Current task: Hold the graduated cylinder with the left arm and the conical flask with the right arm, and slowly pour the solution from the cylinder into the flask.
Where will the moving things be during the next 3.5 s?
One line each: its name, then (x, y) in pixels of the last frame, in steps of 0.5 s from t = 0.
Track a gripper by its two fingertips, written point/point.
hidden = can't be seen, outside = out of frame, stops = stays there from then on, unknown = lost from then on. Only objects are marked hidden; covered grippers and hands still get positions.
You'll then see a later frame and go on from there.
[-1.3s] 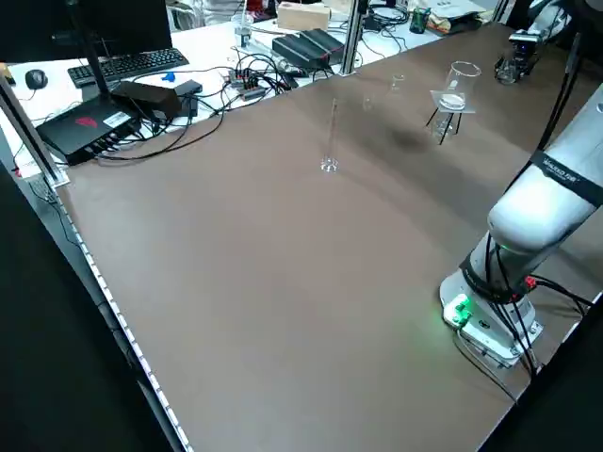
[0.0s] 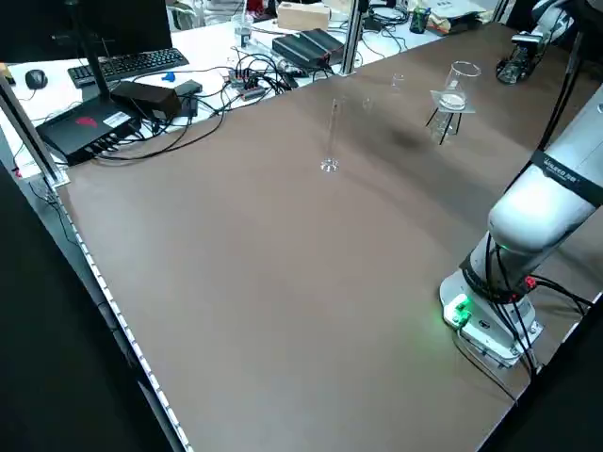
robot's right gripper: (499, 75)/(518, 79) (508, 71)/(526, 75) (509, 61)/(526, 64) (513, 37)/(529, 35) (520, 9)/(533, 5) outside outside outside

